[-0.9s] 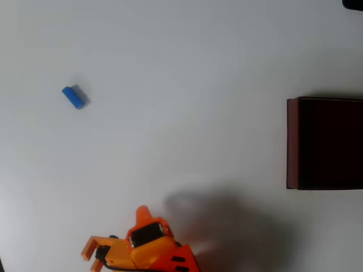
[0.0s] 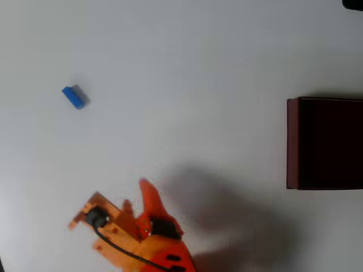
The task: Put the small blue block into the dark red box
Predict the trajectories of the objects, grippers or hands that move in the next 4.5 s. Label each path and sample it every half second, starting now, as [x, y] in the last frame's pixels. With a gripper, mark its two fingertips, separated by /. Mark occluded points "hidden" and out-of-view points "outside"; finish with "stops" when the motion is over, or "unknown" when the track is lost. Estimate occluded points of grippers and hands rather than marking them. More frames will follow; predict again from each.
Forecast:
small blue block: [73, 97] [73, 97] [73, 97] hidden hidden hidden hidden hidden [356, 139] [356, 139]
orange robot gripper: [126, 200]/[142, 180] [84, 141]/[103, 135] [61, 105]/[80, 103] [66, 104]/[81, 95] [94, 110]/[106, 103] [156, 129]/[169, 122] [218, 148]/[233, 142] [296, 163]/[308, 158] [325, 166]/[342, 153] [226, 184]/[234, 176]

